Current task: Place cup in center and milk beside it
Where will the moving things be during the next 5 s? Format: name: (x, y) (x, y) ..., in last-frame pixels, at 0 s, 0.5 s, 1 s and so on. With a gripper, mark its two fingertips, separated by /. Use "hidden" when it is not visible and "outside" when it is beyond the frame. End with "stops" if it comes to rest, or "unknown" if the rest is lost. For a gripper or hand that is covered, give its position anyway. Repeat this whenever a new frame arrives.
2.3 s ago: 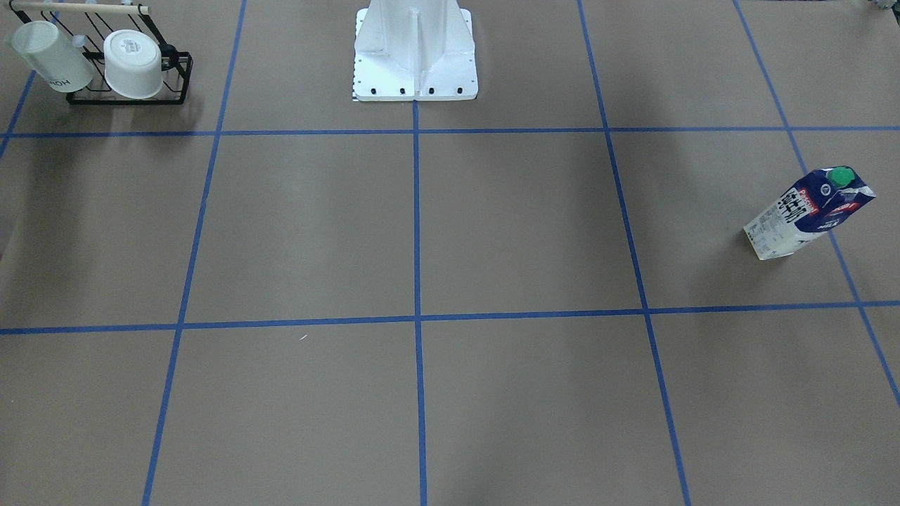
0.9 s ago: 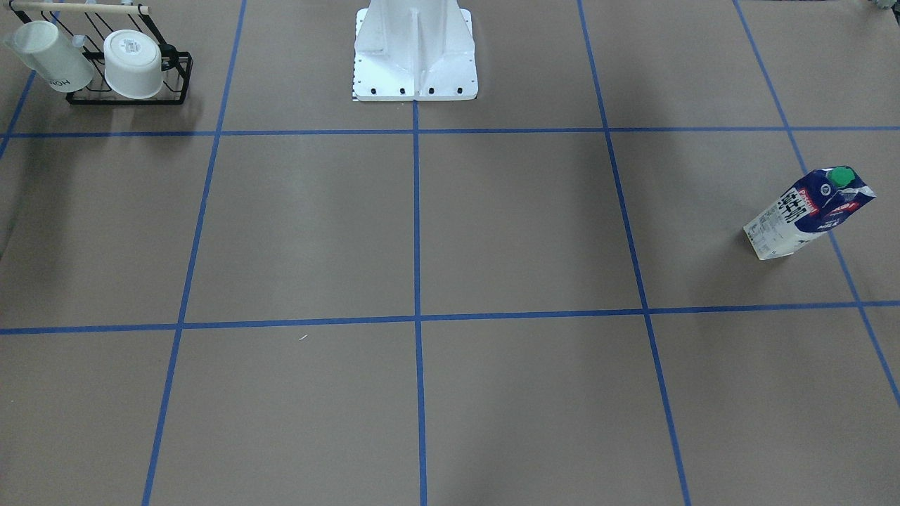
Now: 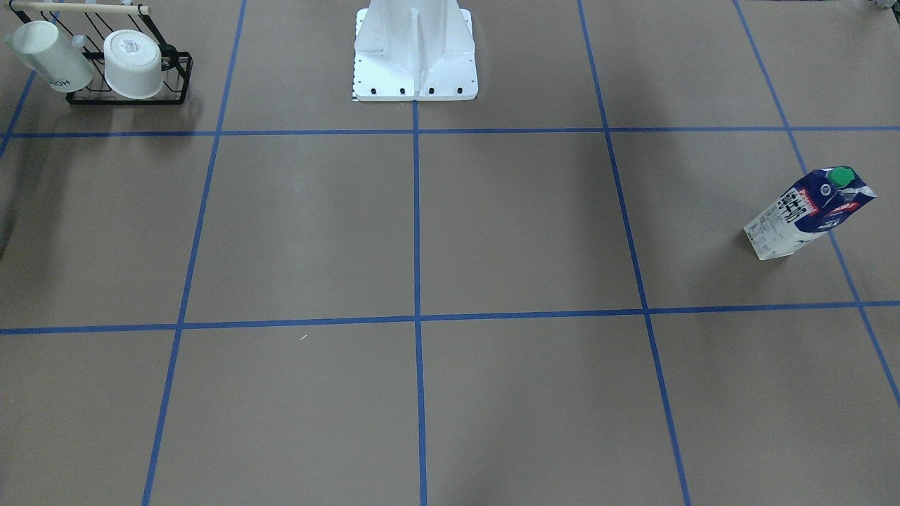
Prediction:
white mug with grey interior: hidden hidden hidden hidden hidden hidden (35, 257) (179, 260) (324, 263) (416, 268) (415, 273)
robot's right gripper: outside outside outside outside outside outside outside (174, 243)/(172, 243) (378, 233)/(375, 233) (405, 275)/(403, 274) (403, 278)/(401, 277)

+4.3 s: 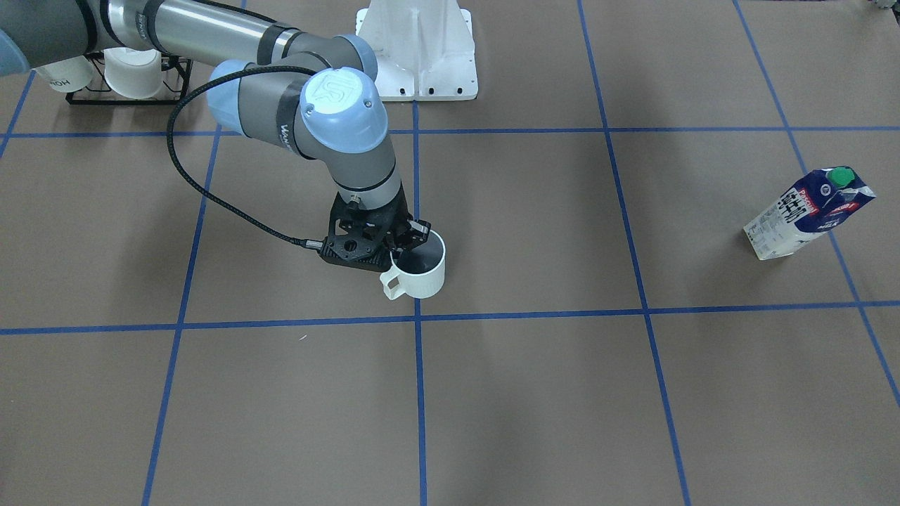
blue and white milk carton: (807, 212) (807, 212) (807, 212) (807, 212) (807, 212) (807, 212) (807, 212) (793, 217) (771, 224) (749, 232) (652, 233)
robot's left gripper: outside outside outside outside/(888, 159) (889, 177)/(841, 181) (868, 185)/(821, 191) (846, 194)/(800, 201) (852, 200)/(806, 207) (837, 208)/(809, 212) (801, 221)/(771, 225) (648, 211)/(617, 214)
robot's right gripper: (402, 266)/(400, 265) (404, 278)/(402, 278) (407, 278)/(398, 276) (410, 268)/(360, 258) (308, 237)/(254, 228) (279, 229)/(225, 219) (272, 226)/(218, 216) (271, 226)/(217, 216) (258, 223)/(204, 213) (177, 190)/(119, 180) (74, 175)/(9, 166)

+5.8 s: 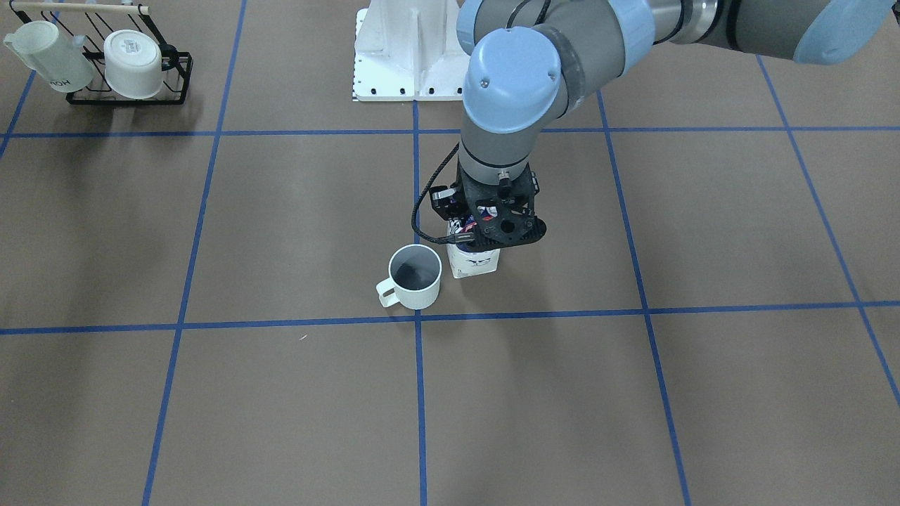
blue and white milk carton: (472, 233) (465, 227) (458, 222) (451, 216) stops
robot's left gripper: (492, 213)/(464, 217) (470, 202)/(443, 204) (469, 198)/(437, 200) (542, 164)/(482, 164) (701, 165)/(641, 162) (844, 158)/(783, 151) outside/(844, 153) outside/(853, 159) outside/(863, 161) outside/(872, 166) outside/(872, 165)

